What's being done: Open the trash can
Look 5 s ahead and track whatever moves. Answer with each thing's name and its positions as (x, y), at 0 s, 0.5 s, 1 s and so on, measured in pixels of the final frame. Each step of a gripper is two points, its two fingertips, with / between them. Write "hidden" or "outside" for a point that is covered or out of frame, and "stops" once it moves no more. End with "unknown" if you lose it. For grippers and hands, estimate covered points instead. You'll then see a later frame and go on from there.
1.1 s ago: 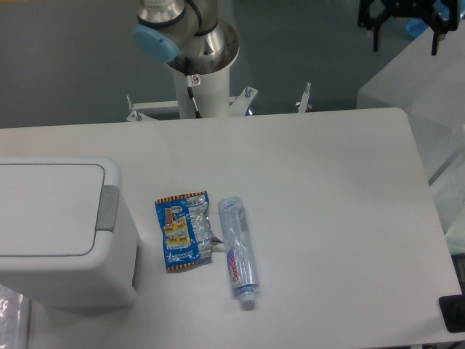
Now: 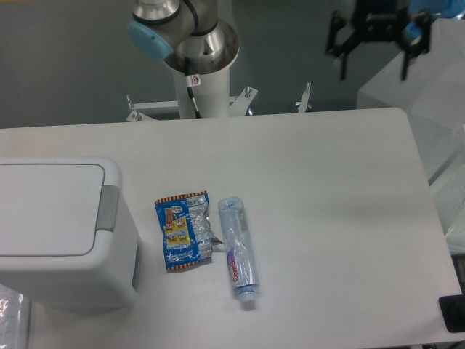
gripper: (390, 96)/(335, 96) (312, 161)/(256, 161) (238, 213)/(182, 216) (194, 222)/(136, 223) (175, 227)/(118, 228) (167, 228)/(111, 228) (167, 230)/(111, 230) (167, 232)/(111, 232) (167, 233)/(111, 233) (167, 233)/(111, 233) (213, 224)/(155, 230)

